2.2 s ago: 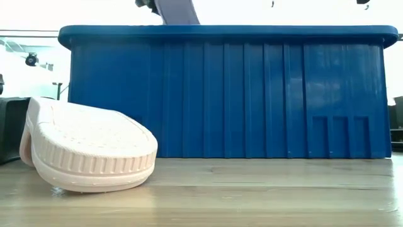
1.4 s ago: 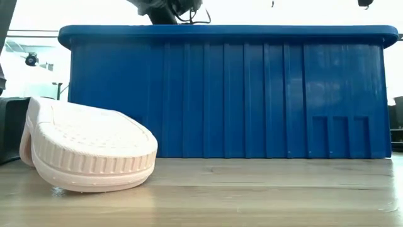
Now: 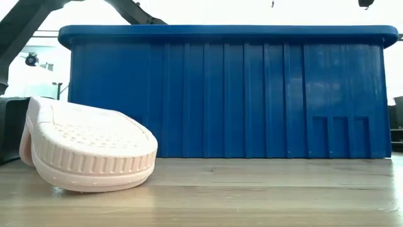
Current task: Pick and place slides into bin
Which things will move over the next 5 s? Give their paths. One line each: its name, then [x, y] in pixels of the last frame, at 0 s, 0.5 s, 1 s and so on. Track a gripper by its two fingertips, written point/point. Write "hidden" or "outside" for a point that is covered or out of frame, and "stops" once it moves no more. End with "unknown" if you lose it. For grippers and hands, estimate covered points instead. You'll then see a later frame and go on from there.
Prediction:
left gripper: [189, 113]/[179, 116] [186, 120]/[176, 122] [187, 121]/[176, 123] [190, 122]/[171, 126] [193, 121]/[165, 127] [195, 116]/[165, 122] [196, 98]/[167, 104] [196, 47]/[172, 54] [199, 15]/[191, 20] outside outside

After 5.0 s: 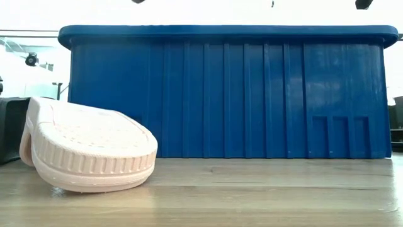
pale pink slide sandal: [87, 145] [87, 145] [87, 145] [87, 145] [87, 145] [87, 145] [87, 145] [87, 145] [87, 145] [90, 145] [101, 142]
left gripper: outside outside outside outside outside outside outside [40, 30]/[0, 73] [74, 79]/[3, 126] [89, 115]/[20, 152] [115, 115]/[55, 153]

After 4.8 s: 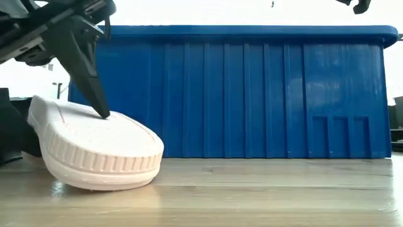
pale pink slide sandal: [94, 144] [112, 139] [118, 129] [117, 65] hidden hidden hidden hidden hidden hidden hidden
left gripper: [106, 117]/[43, 155] [128, 110]/[74, 150] [130, 113]/[102, 132] [117, 34]/[101, 48] outside outside outside outside outside outside outside

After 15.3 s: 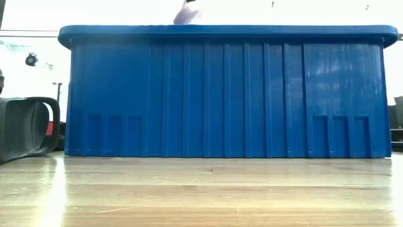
left gripper: [195, 5]/[187, 6] [201, 36]/[192, 37] [204, 57]/[194, 58] [202, 63]/[192, 64] [200, 69]/[190, 71] [202, 79]/[192, 81] [206, 92]/[196, 93] [210, 107]/[200, 108] [214, 104]/[199, 106] [217, 100]/[198, 103] [220, 97]/[196, 100]

